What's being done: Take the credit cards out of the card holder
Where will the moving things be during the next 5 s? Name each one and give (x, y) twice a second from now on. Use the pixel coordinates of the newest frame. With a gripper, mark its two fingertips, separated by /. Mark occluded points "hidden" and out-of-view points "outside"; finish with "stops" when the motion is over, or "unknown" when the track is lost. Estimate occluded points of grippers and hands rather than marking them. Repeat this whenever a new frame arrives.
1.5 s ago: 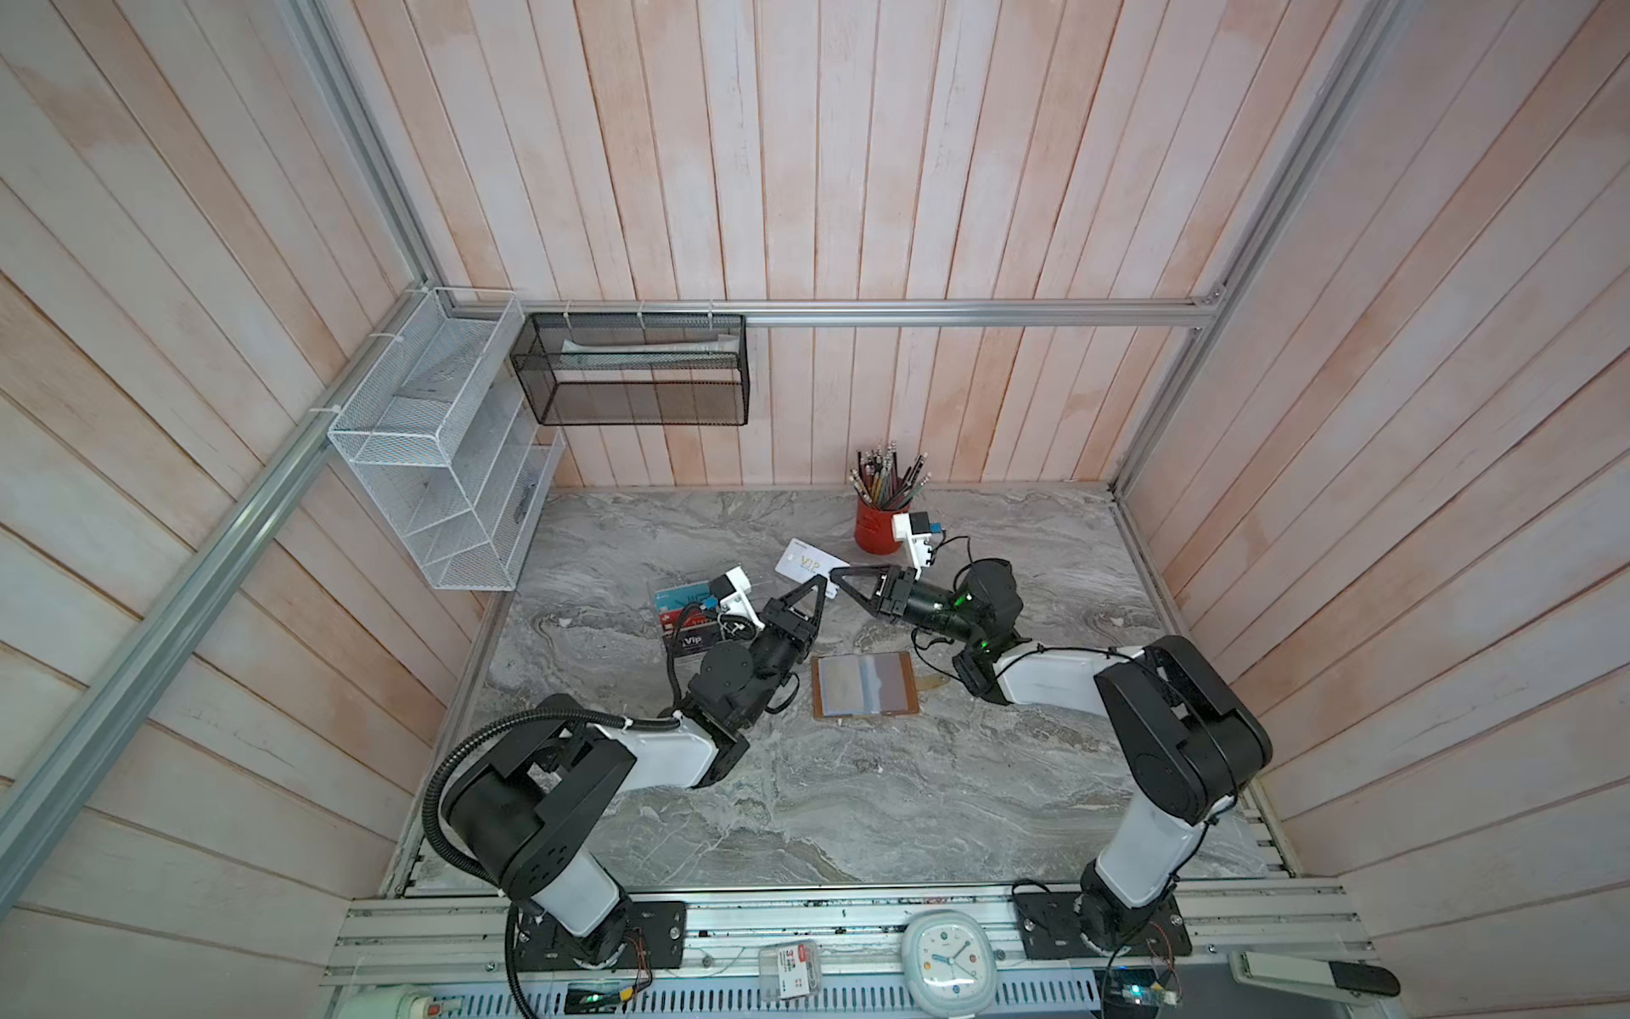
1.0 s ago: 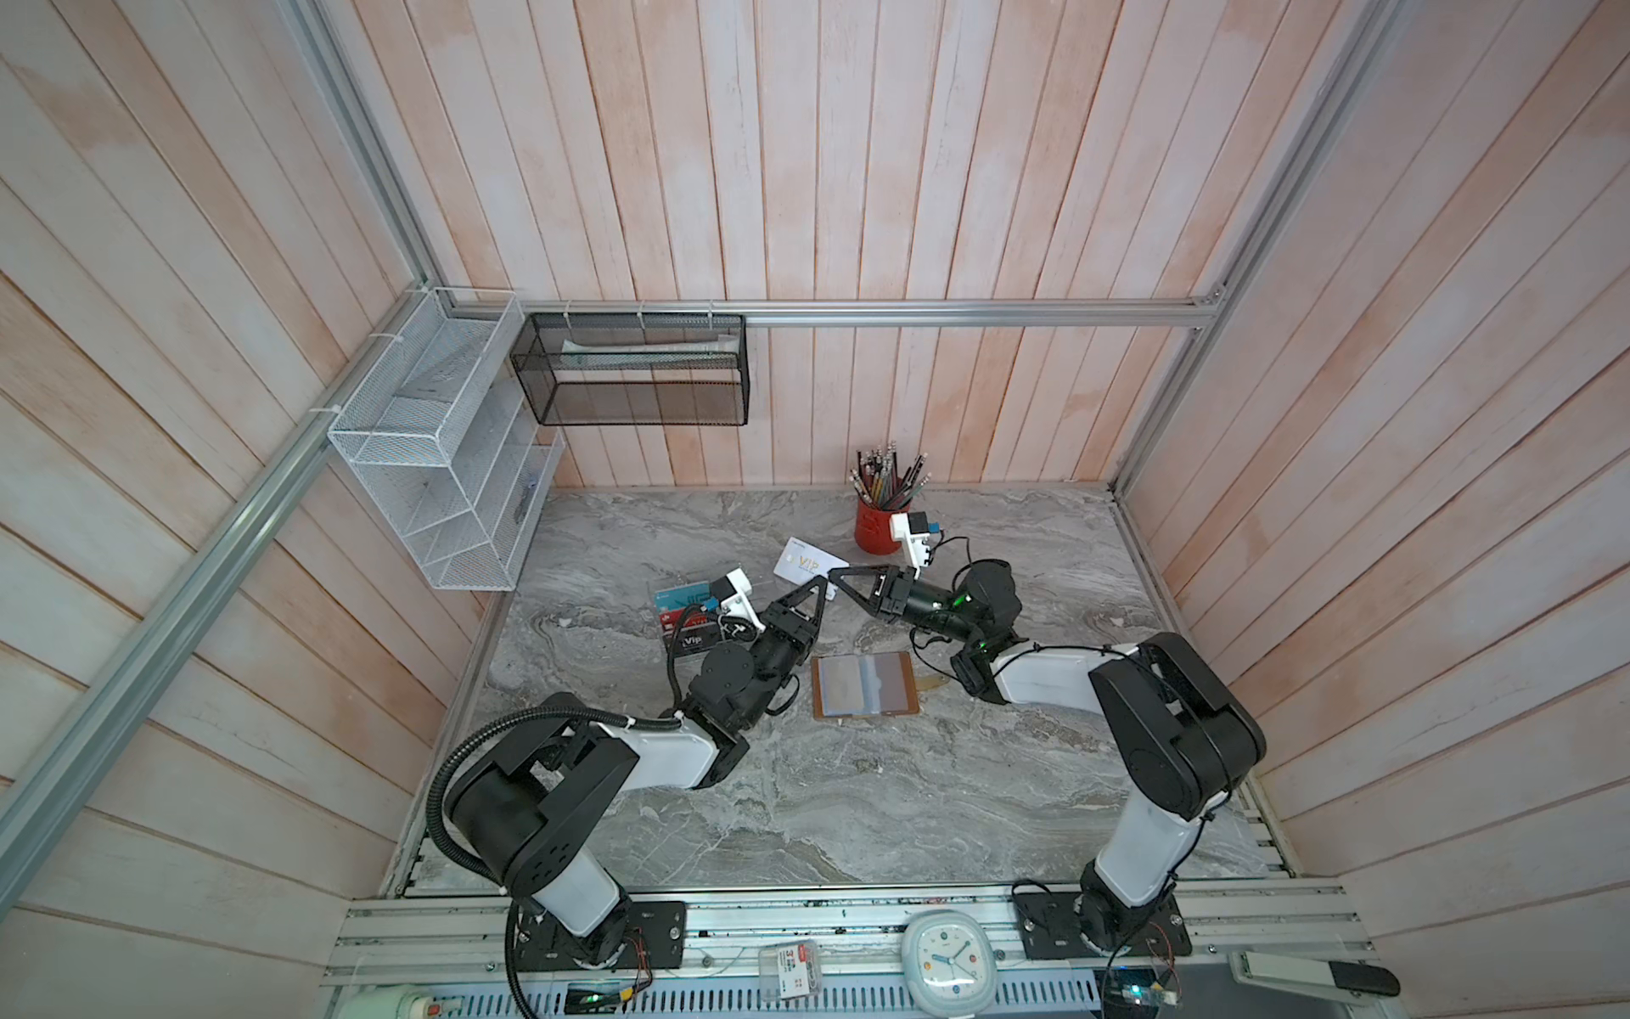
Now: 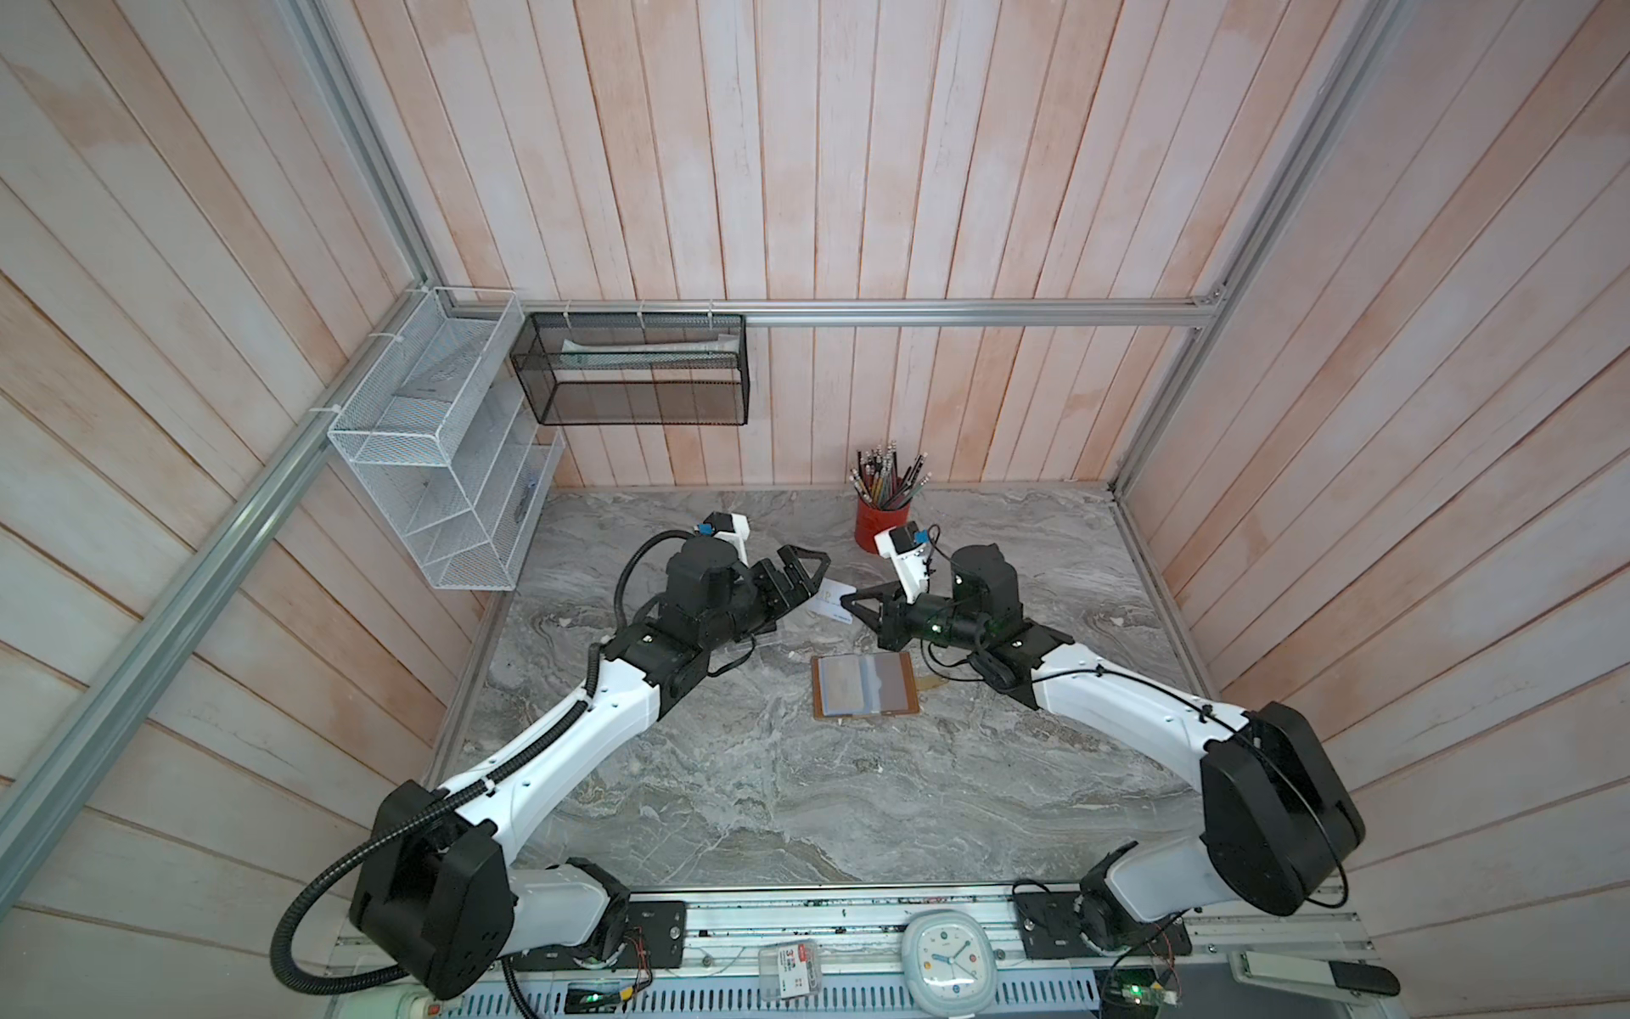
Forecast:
white card: (833, 599) hidden hidden hidden hidden hidden hidden hidden hidden hidden (769, 599)
robot's left gripper: (785, 590)/(827, 559) (785, 627)/(814, 578) (801, 638)/(822, 586) (810, 639)/(825, 602) (816, 642)/(825, 621) (816, 643)/(826, 623) (816, 648)/(822, 637) (817, 650)/(820, 644) (818, 648)/(819, 646) (813, 645)/(813, 644) (767, 595)/(768, 593)
robot's right gripper: (842, 600)/(843, 599) (848, 624)/(849, 623) (842, 633)/(843, 632) (836, 644)/(837, 643) (836, 644)/(836, 643) (833, 653)/(833, 652) (829, 658)/(830, 657) (827, 656)/(828, 655) (825, 658)/(828, 654) (828, 657)/(848, 632) (850, 648)/(906, 608)

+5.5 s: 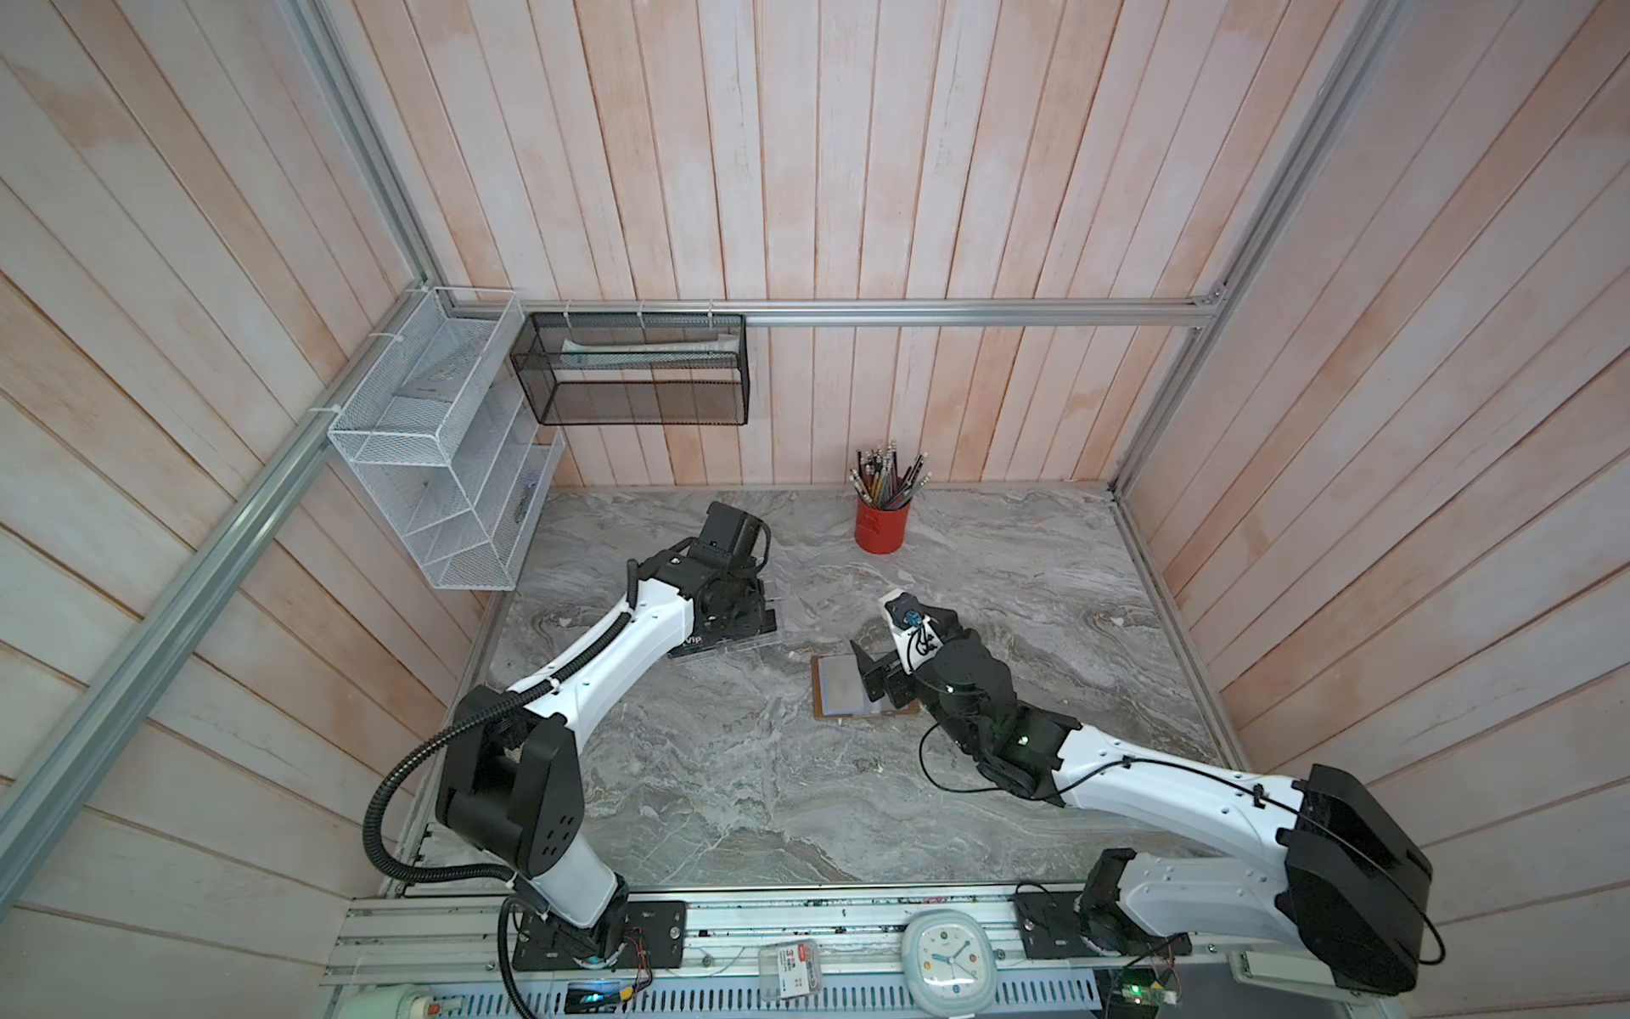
robot's right gripper: (854, 641)/(912, 606) (834, 647)/(887, 611) (839, 633)/(891, 600) (833, 639)/(883, 605) stops

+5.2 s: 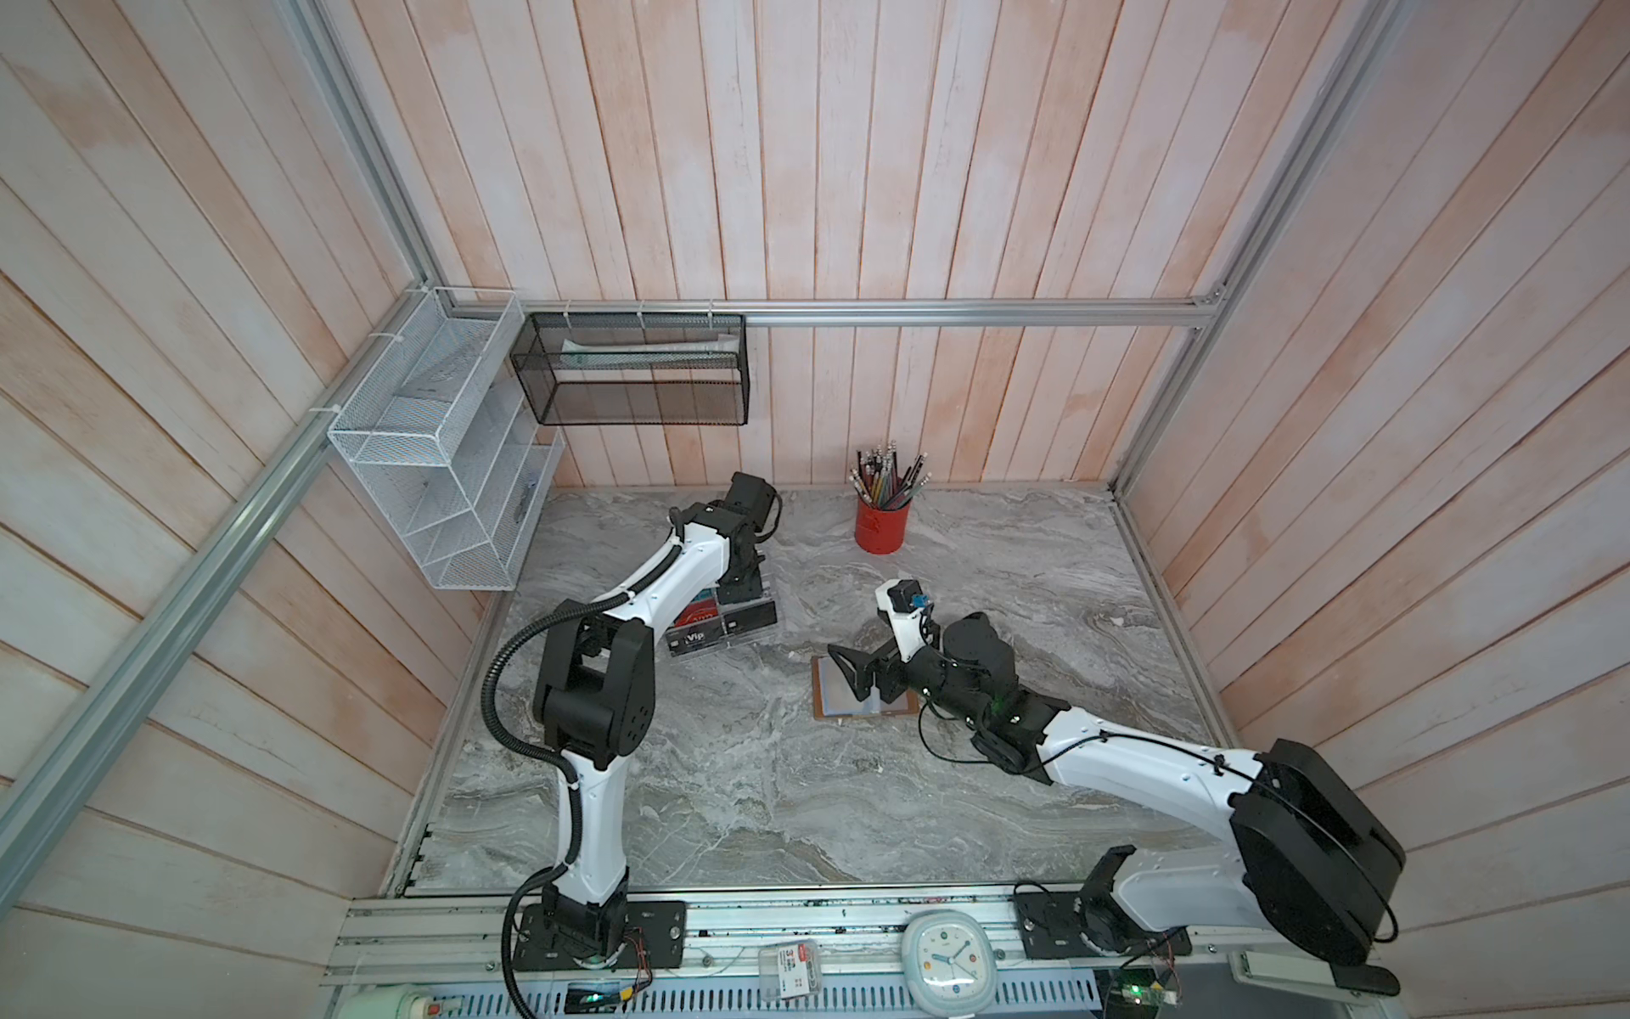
robot's left gripper: (740, 583)/(739, 578) (733, 540)/(729, 518) (721, 536)/(745, 476) (747, 544)/(813, 534) (745, 593)/(811, 604) (739, 658)/(791, 653) (796, 691)/(827, 663) (814, 690)/(836, 652) stops
robot's right gripper: (830, 646)/(877, 613) (835, 641)/(882, 611) (857, 628)/(905, 613) (879, 626)/(928, 625) (866, 663)/(920, 661) (844, 673)/(901, 667) (839, 681)/(897, 676) (834, 687)/(891, 680) (828, 694)/(885, 685) (833, 691)/(891, 684) (862, 690)/(921, 686)

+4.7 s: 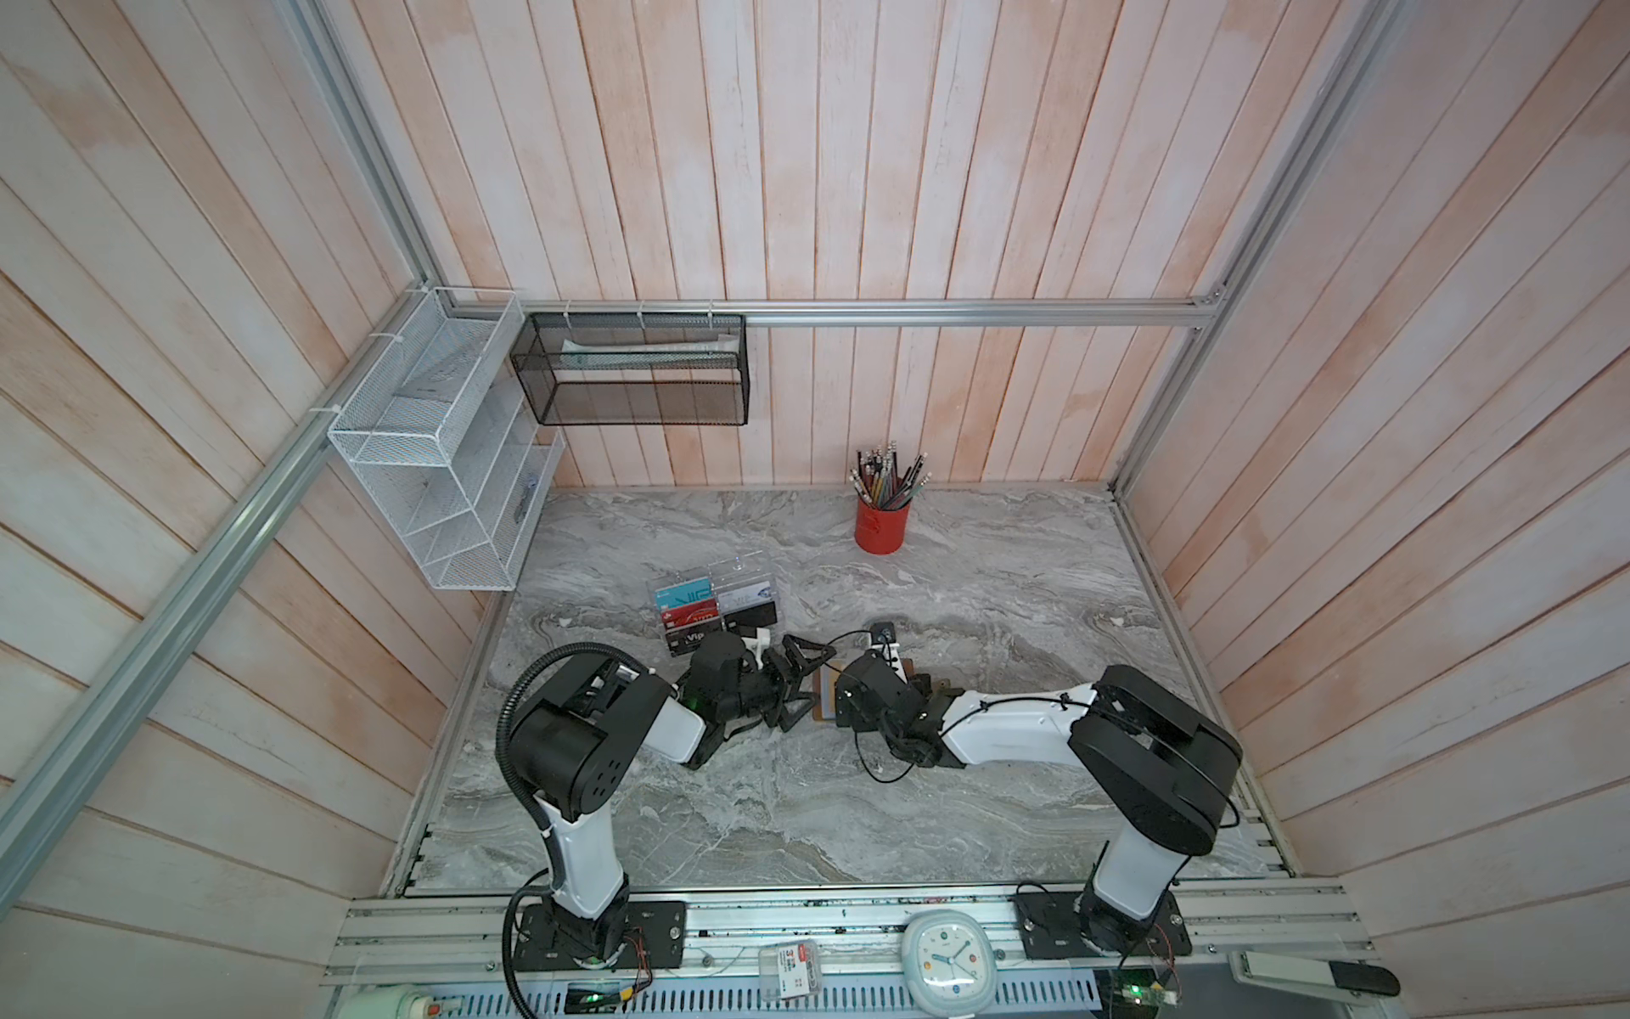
robot's right gripper: (844, 688)/(903, 683) (875, 688)/(934, 686) (909, 684)/(970, 687) (898, 678)/(958, 679) (874, 677)/(922, 678) (866, 686)/(902, 687) (860, 689)/(894, 691) (862, 688)/(896, 692) (862, 688)/(894, 692) (867, 686)/(900, 692) (888, 665)/(926, 668)

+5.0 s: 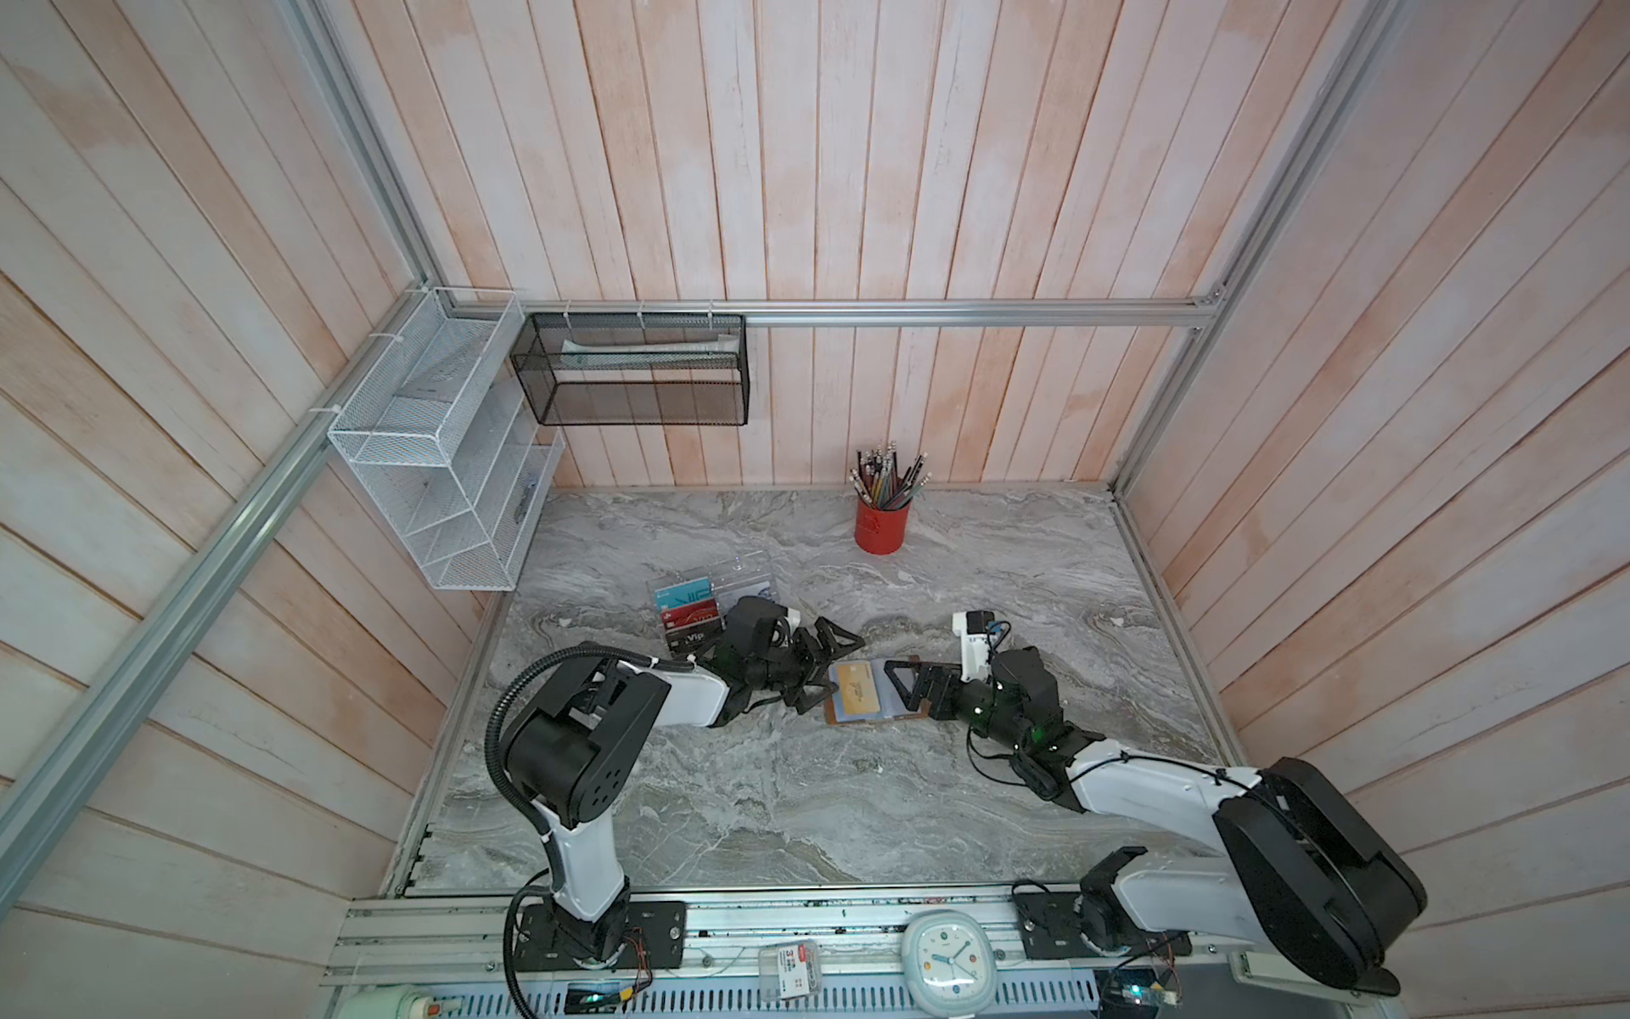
robot's right gripper: (888, 665)/(926, 668) (866, 689)/(890, 690) (863, 688)/(877, 690) stops

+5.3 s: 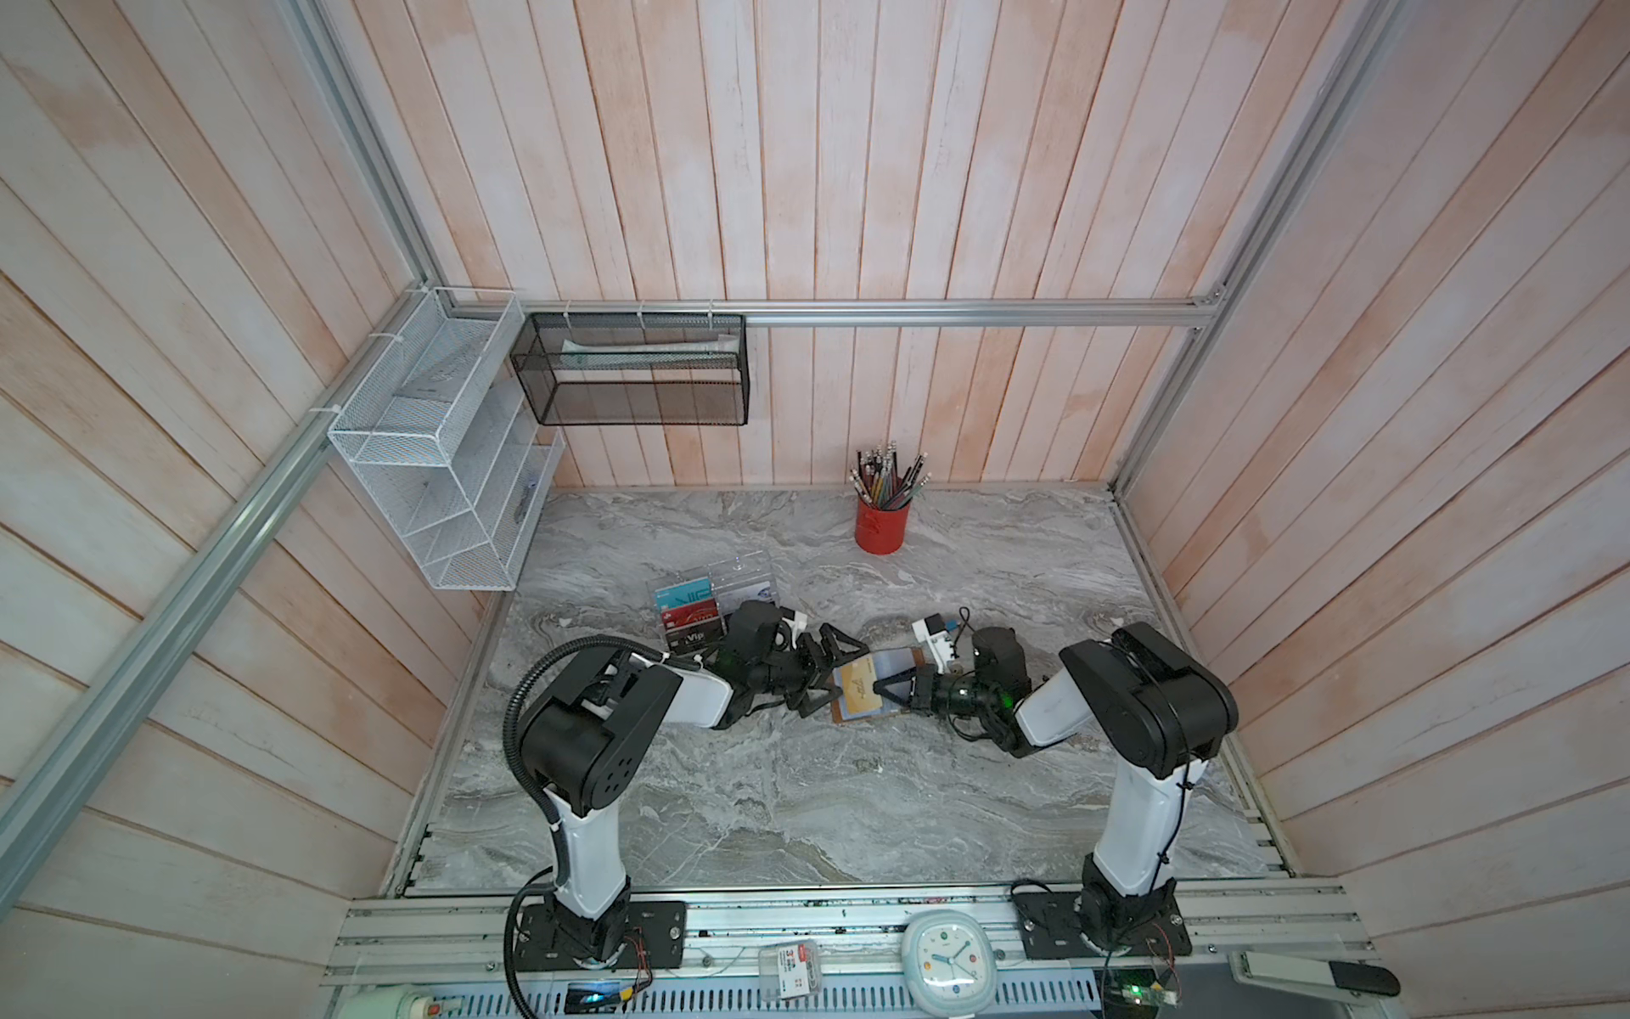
robot's right gripper: (874, 688)/(875, 688) (877, 686)/(877, 686) (880, 687)/(880, 688) (883, 685)/(884, 686) (887, 683)/(889, 683) (896, 680)/(897, 681) (896, 658)/(906, 662) (900, 647)/(919, 656) (879, 675)/(891, 681) stops

